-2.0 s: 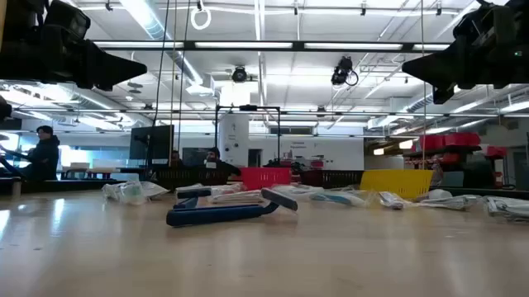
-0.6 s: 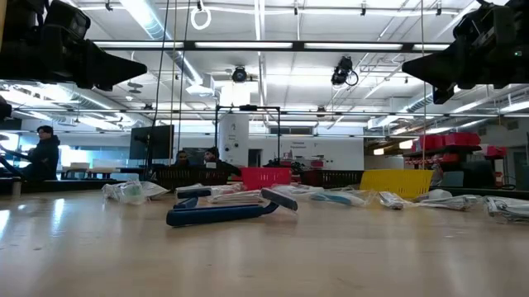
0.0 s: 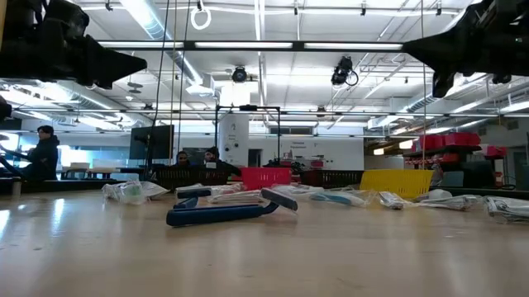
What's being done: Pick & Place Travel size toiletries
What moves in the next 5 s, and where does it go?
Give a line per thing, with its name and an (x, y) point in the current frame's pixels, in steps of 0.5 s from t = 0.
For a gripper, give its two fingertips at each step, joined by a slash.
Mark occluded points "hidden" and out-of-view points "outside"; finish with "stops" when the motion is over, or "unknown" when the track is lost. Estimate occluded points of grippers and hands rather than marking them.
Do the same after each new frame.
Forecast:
wrapped green toothbrush: (125, 193) (125, 193) (125, 193) (125, 193) (125, 193) (124, 194) (123, 192) (151, 169) (198, 122) (199, 143) (197, 155)
robot's left gripper: (147, 66)/(146, 65) (149, 76)/(149, 75) (160, 80)/(156, 75) (143, 130)/(133, 126) (131, 167)/(116, 164) (125, 192)/(107, 192) (120, 198)/(112, 198) (143, 168)/(141, 168) (199, 121)/(199, 120) (200, 153)/(201, 153) (200, 160)/(202, 160)
robot's right gripper: (404, 48)/(404, 49) (399, 75)/(399, 75) (390, 54)/(390, 56) (361, 49)/(360, 61) (328, 75)/(331, 84) (326, 88)/(332, 93) (327, 92)/(332, 97) (326, 95)/(333, 100) stops

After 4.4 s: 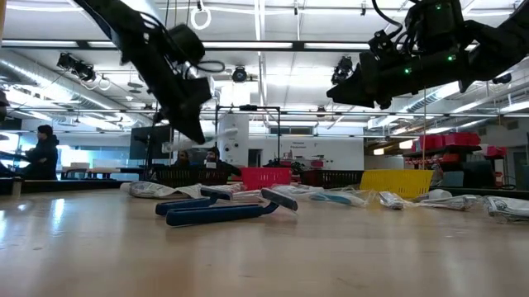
wrapped green toothbrush: (199, 140) (198, 153) (196, 165) (194, 173) stops
white toothpaste tube: (149, 190) (149, 190) (149, 190) (149, 190) (149, 190) (149, 190) (149, 190) (150, 190) (151, 190) (153, 185) (199, 148)
robot's left gripper: (201, 144)/(202, 144) (200, 161)/(201, 161) (196, 172)/(197, 172) (187, 177)/(193, 178) (193, 146)/(199, 146) (175, 146)/(173, 143) (155, 165)/(148, 164) (145, 186)/(134, 187) (141, 192)/(132, 195) (142, 191)/(136, 192) (197, 155)/(196, 155)
robot's right gripper: (327, 95)/(333, 100) (327, 96)/(333, 100) (328, 98)/(333, 103) (327, 97)/(334, 103) (327, 98)/(334, 104) (329, 108)/(336, 113) stops

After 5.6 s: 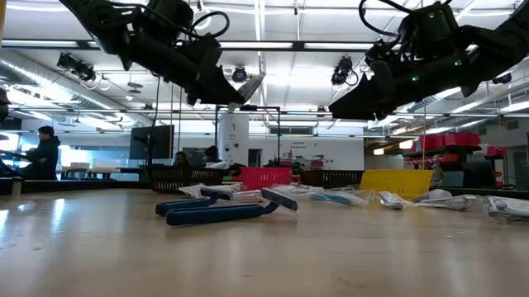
white toothpaste tube: (246, 92) (255, 113) (263, 134) (269, 152) (269, 160) (269, 168) hidden hidden hidden hidden hidden
robot's left gripper: (241, 102)/(244, 99) (265, 113)/(269, 110) (265, 150)/(270, 148) (260, 159)/(265, 158) (261, 163)/(266, 162) (258, 169)/(264, 168) (257, 175)/(264, 175) (258, 150)/(266, 148) (236, 106)/(240, 103) (227, 104)/(228, 100) (224, 109)/(227, 105)
robot's right gripper: (329, 110)/(333, 116) (331, 115)/(334, 121) (334, 122)/(337, 127) (334, 123)/(337, 128) (334, 123)/(337, 128) (334, 122)/(338, 128) (334, 124)/(338, 130) (335, 125)/(338, 131) (340, 131)/(341, 138) (353, 137)/(352, 148) (404, 162)/(410, 179)

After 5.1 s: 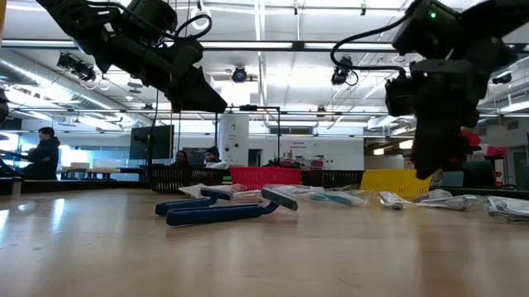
clear-wrapped toiletry: (447, 201) (447, 201) (447, 201) (447, 201) (426, 177) (370, 144) (339, 151) hidden hidden hidden hidden
clear-wrapped toiletry: (399, 200) (399, 200) (399, 200) (399, 200) (376, 200) (361, 200) stops
wrapped blue toothbrush: (336, 198) (336, 198) (336, 198) (336, 198) (325, 198) (318, 197) stops
robot's right gripper: (416, 161)/(422, 176) (461, 175)/(480, 186) (453, 208)/(472, 214) (461, 213)/(468, 214) (424, 178)/(429, 181) (358, 137)/(362, 139) (338, 152)/(342, 153) (340, 179)/(346, 180) (333, 177)/(343, 178) (336, 172)/(343, 172) (329, 151)/(332, 149)

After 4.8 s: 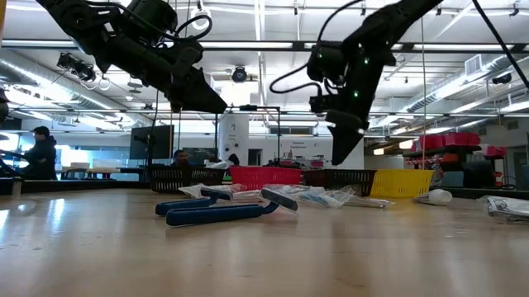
blue disposable razor: (232, 210) (232, 210) (232, 210) (232, 210) (232, 210) (236, 209) (240, 209) (286, 168) (342, 117) (376, 144) (392, 166)
robot's left gripper: (224, 110)/(226, 106) (223, 106)/(225, 102) (211, 103)/(214, 98) (217, 86)/(219, 79) (216, 78)/(218, 71) (215, 76)/(217, 69) (215, 77)/(217, 70) (215, 77)/(217, 70) (219, 68)/(222, 60) stops
robot's right gripper: (336, 163)/(340, 161) (315, 132)/(312, 137) (283, 75)/(269, 90) (249, 104)/(230, 122) (248, 212)/(233, 208) (247, 217)/(241, 214) (247, 215)/(243, 214) (294, 183)/(290, 182) (345, 121)/(343, 121) (373, 146)/(374, 145) (386, 165)/(388, 165)

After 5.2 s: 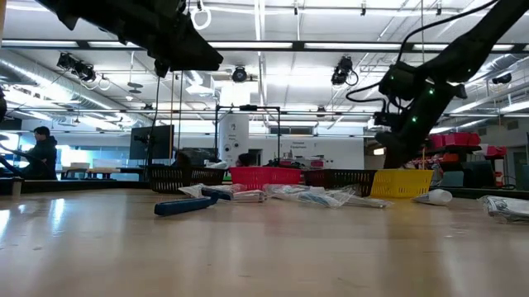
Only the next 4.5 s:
robot's left gripper: (219, 66)/(222, 60) (219, 66)/(223, 60) (219, 66)/(223, 60) (218, 79)/(222, 72) (236, 119)/(242, 113) (233, 161)/(242, 159) (223, 174)/(233, 173) (219, 184)/(229, 183) (219, 196)/(229, 196) (225, 196)/(227, 196)
robot's right gripper: (386, 174)/(388, 173) (385, 184)/(387, 184) (384, 186)/(390, 184) (374, 158)/(381, 157) (348, 129)/(353, 132) (342, 122)/(346, 126) (344, 126)/(348, 129) stops

